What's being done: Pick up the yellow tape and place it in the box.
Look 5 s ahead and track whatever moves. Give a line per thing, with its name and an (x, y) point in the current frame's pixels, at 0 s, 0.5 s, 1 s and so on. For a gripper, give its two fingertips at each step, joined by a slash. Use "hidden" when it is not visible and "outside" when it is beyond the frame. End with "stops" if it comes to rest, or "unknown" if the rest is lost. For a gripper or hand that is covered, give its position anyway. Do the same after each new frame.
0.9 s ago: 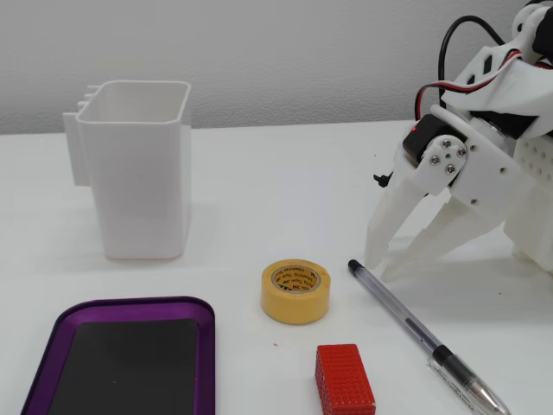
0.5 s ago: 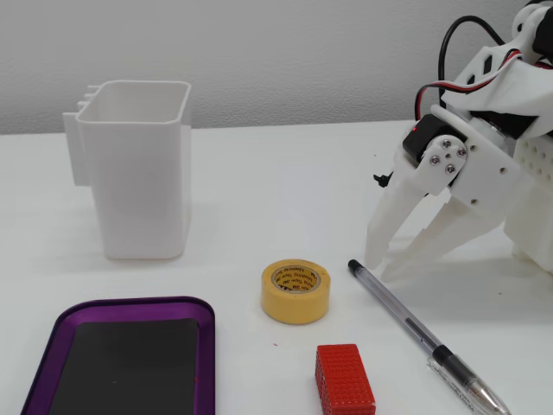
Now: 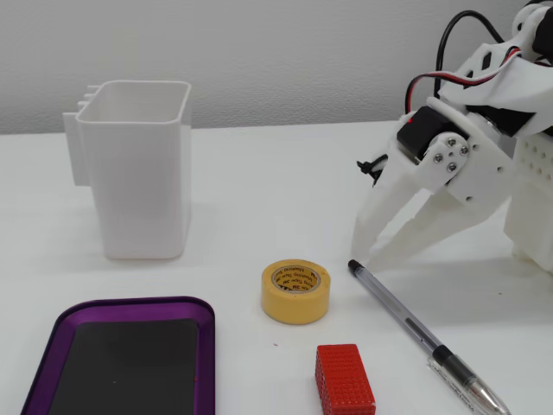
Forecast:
yellow tape roll: (296, 291) (296, 291) (294, 292) (294, 292) (276, 239) (229, 229) (181, 318) (147, 361) (134, 368) stops
white robot gripper: (357, 257)/(368, 268) (329, 207)/(359, 226) (304, 255)/(341, 261) (299, 286)/(337, 289) (287, 244)/(316, 255) (244, 235)/(266, 253) (197, 319)/(222, 335) (165, 328)/(201, 337) (165, 202)/(221, 241) (271, 130)/(311, 149) (346, 206)/(377, 226)

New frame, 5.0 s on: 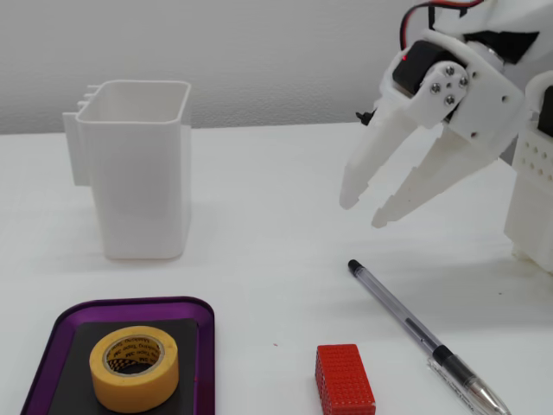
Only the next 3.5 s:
white robot gripper: (346, 206)/(377, 226) (353, 262)/(379, 278) (369, 267)/(380, 278) stops

